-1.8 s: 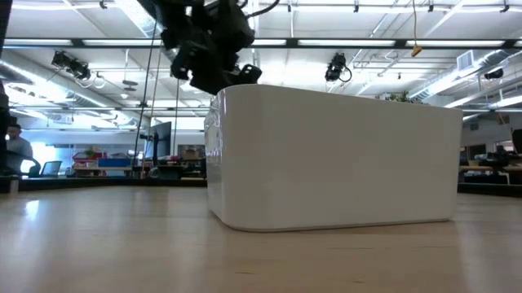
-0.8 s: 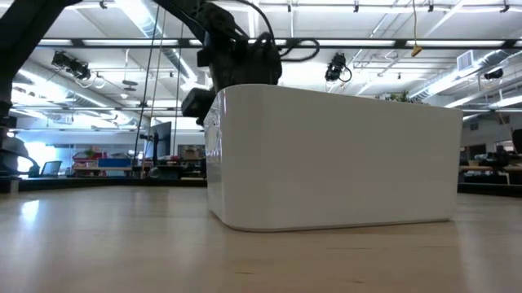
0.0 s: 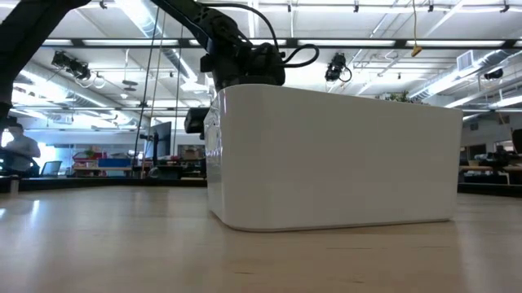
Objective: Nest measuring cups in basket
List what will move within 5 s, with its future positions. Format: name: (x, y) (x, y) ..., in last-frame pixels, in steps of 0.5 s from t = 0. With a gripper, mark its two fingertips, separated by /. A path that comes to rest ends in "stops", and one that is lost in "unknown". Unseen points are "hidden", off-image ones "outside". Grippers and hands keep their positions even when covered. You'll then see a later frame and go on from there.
robot's left gripper: (268, 167)/(229, 170) (265, 167)/(238, 171) (260, 169)/(242, 172) (266, 169)/(250, 172) (266, 169)/(250, 172) (266, 169)/(251, 171) (266, 169)/(251, 171) (266, 169)/(251, 171) (265, 169)/(253, 171) (263, 169)/(255, 170) (259, 167)/(250, 168)

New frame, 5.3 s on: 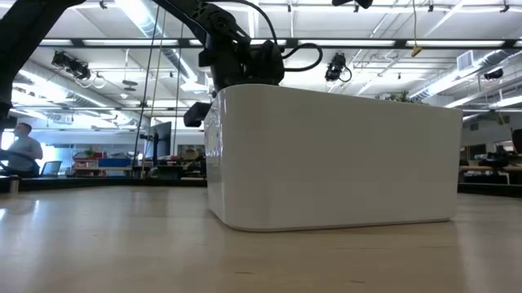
robot's left gripper: (251, 166)/(242, 167) (247, 165)/(242, 165) (248, 164)/(244, 164) (257, 157)/(253, 158) (248, 154)/(244, 154) (232, 154)/(229, 154) (231, 154)/(227, 154) (233, 152)/(229, 152) (235, 153)/(231, 153) (249, 143)/(245, 144) (254, 135)/(234, 134)
robot's right gripper: outside outside/(335, 0) outside/(335, 0) outside/(335, 0) outside/(335, 0) (338, 0)/(338, 2) (343, 12)/(343, 14) outside outside outside outside

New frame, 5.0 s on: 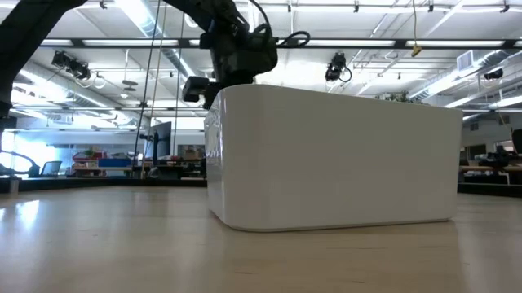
robot's left gripper: (254, 135)/(234, 134) (268, 143)/(240, 148) (268, 163)/(240, 167) (268, 168)/(241, 173) (261, 170)/(248, 172) (259, 171)/(249, 172) (254, 166)/(244, 166) (254, 164)/(248, 165) (262, 157)/(251, 158) (261, 157)/(241, 158) (266, 153)/(251, 154)

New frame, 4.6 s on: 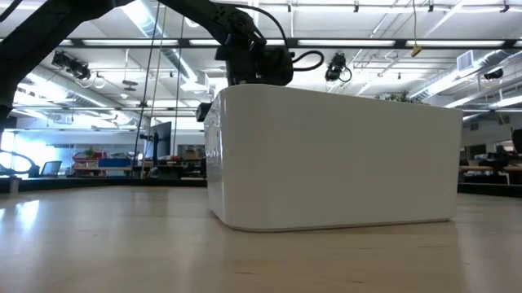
robot's left gripper: (261, 157)/(241, 158) (266, 149)/(252, 150) (259, 150)/(244, 150) (259, 154)/(241, 152) (260, 164)/(241, 163) (264, 174)/(244, 174) (262, 175)/(248, 175) (261, 175)/(247, 176) (259, 168)/(247, 168) (255, 170)/(242, 170) (256, 172)/(243, 171)

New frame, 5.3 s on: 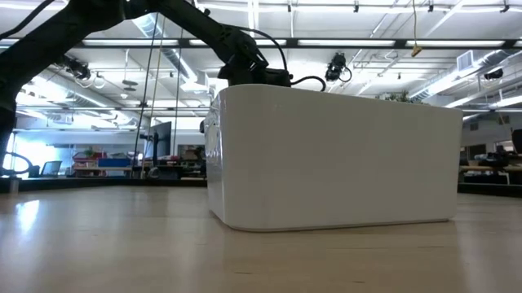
robot's left gripper: (258, 172)/(245, 171) (261, 172)/(247, 171) (264, 166)/(251, 166) (264, 165)/(251, 165) (264, 165)/(252, 165) (264, 159)/(253, 159) (265, 156)/(253, 156) (264, 166)/(253, 165) (262, 178)/(250, 177) (272, 178)/(259, 179) (273, 178)/(262, 179)

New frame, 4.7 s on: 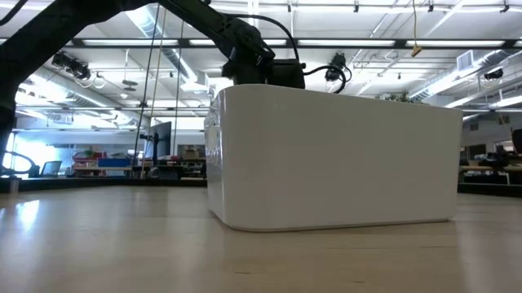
robot's left gripper: (269, 179)/(257, 179) (272, 178)/(262, 179) (273, 178)/(264, 179) (273, 178)/(264, 179) (269, 175)/(260, 175) (265, 168)/(257, 168) (260, 152)/(254, 150) (253, 152)/(247, 149) (250, 146)/(246, 143) (242, 121)/(239, 116) (247, 102)/(244, 95)
robot's right gripper: outside outside outside outside outside outside outside outside (368, 11)/(368, 12) (395, 20)/(394, 21) (396, 18)/(394, 19)

